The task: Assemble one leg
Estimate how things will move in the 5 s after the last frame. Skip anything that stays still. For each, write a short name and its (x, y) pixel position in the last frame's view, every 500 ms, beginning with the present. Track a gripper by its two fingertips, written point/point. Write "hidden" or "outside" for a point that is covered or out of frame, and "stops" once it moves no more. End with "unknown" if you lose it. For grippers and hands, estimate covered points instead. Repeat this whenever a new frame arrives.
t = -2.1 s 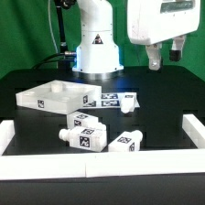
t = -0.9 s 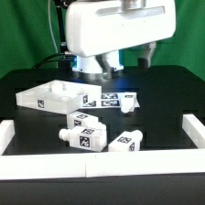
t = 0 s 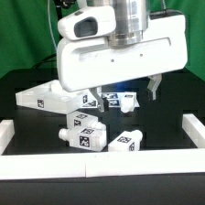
white tagged table leg: (125, 142) (126, 143) (127, 143) (129, 141) (138, 131) (147, 119) (157, 106) (175, 98) (171, 99) (168, 102) (168, 102)
gripper: (108, 110)/(145, 102) (104, 115)/(142, 108) (109, 146)/(148, 141) (111, 150)/(150, 145) (123, 148)/(140, 146) (146, 109)/(161, 107) (148, 107)/(163, 105) (174, 97)/(187, 96) (170, 98)/(182, 97) (163, 102)/(175, 101) (164, 102)/(178, 101)

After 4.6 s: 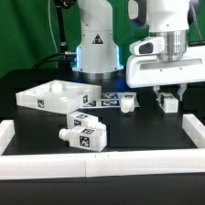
white tagged table leg: (86, 122) (86, 122) (86, 122) (86, 122) (86, 122) (86, 122) (86, 122) (85, 122) (72, 120) (44, 118) (37, 117)
gripper: (164, 102)/(176, 101) (161, 103)/(180, 101) (131, 92)/(158, 89) (133, 93)/(160, 89) (92, 100)/(119, 94) (86, 104)/(112, 98) (65, 119)/(91, 111) (68, 124)/(86, 118) (65, 122)/(76, 118) (30, 117)/(42, 113) (25, 116)/(37, 113)

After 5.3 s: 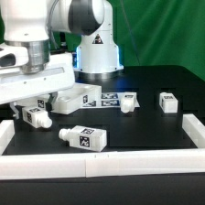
white tagged table leg: (84, 138) (84, 138) (84, 138) (84, 138) (84, 138) (84, 139) (83, 139) (65, 139) (47, 138) (44, 139) (44, 139)
gripper: (21, 118)/(45, 111) (44, 110)/(70, 103) (47, 112)/(73, 105) (56, 131)/(83, 121) (77, 134)/(98, 125) (79, 146)/(99, 135) (84, 143)/(94, 138) (53, 142)/(62, 137) (44, 142)/(53, 137) (40, 143)/(57, 135) (38, 107)/(62, 100)

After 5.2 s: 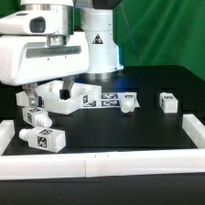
white square tabletop: (59, 97) (59, 97) (59, 97) (59, 97) (59, 97) (59, 97) (61, 97) (67, 95) (73, 88) (86, 80) (90, 85)
gripper: (38, 106)/(61, 99) (36, 102)/(59, 96) (33, 84)/(55, 80) (34, 87)/(54, 82) (37, 100)/(55, 93) (34, 108)/(53, 100) (39, 107)/(50, 102) (44, 105)/(45, 104) (45, 89)/(47, 89) (54, 87)/(56, 87) (56, 91)/(58, 91)

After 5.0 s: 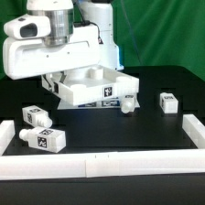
white square tabletop: (90, 85) (113, 95) (121, 103) (129, 115) (137, 127) (147, 135) (153, 138) stops
gripper: (56, 91)/(58, 91) (74, 100)/(76, 100) (75, 103)/(77, 102) (91, 127)/(93, 127) (91, 128)/(93, 128) (102, 138)/(104, 138) (107, 141)/(110, 141) (96, 140)/(120, 140) (100, 110)/(134, 109) (119, 102)/(153, 103) (160, 88)/(195, 90)

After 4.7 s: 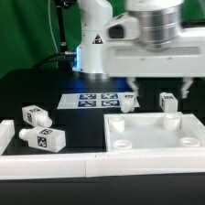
white tagged table leg: (168, 102) (168, 102) (168, 102) (168, 102) (168, 102) (168, 102) (168, 102) (169, 101) (173, 92) (176, 84) (178, 79)
gripper: (136, 98)/(171, 99) (155, 89)/(189, 91) (159, 84)/(192, 84) (159, 89)/(191, 89) (160, 98)/(191, 98) (158, 101)/(188, 102) (160, 101)/(188, 102) (159, 101)/(185, 102) (163, 101)/(180, 102) (166, 89)/(179, 89) (172, 81)/(185, 80)

